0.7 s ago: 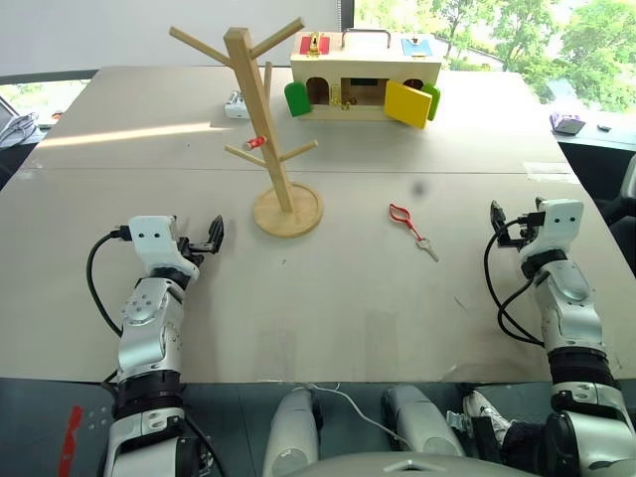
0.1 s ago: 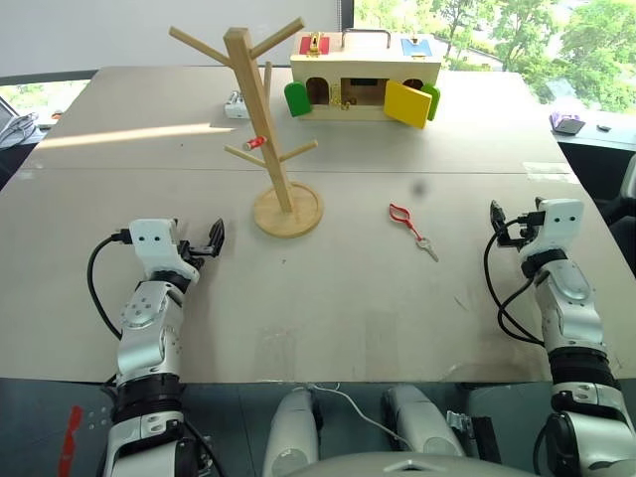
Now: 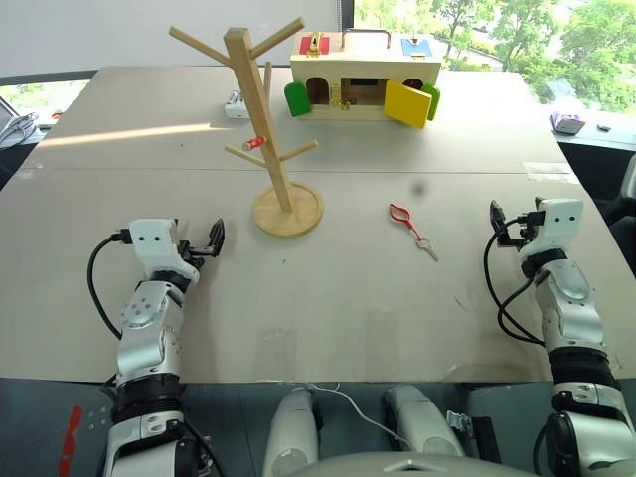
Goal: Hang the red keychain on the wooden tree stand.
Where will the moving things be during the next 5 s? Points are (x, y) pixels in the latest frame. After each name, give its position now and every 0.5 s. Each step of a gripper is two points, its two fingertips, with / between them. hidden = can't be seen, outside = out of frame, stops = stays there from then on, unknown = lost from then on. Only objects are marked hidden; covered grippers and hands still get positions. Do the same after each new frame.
red keychain with key: (411, 230) (411, 230) (411, 230) (411, 230) (403, 194) (395, 159) (373, 130) (304, 133) (278, 161) (256, 157) (266, 156)
left gripper: (176, 220)/(221, 219) (223, 231)/(263, 244) (271, 242)/(306, 270) (309, 251)/(339, 291) (271, 227)/(306, 265) (233, 203)/(274, 239) (202, 185)/(246, 219) (196, 185)/(236, 218) (180, 170)/(226, 201) (179, 175)/(225, 204) (178, 176)/(225, 205)
right gripper: (494, 201)/(538, 198) (460, 210)/(501, 206) (426, 219)/(465, 214) (396, 228)/(431, 224) (392, 194)/(416, 189) (388, 160)/(401, 154) (370, 132)/(375, 125) (307, 133)/(311, 124) (277, 156)/(279, 147) (257, 156)/(259, 146) (262, 154)/(267, 139)

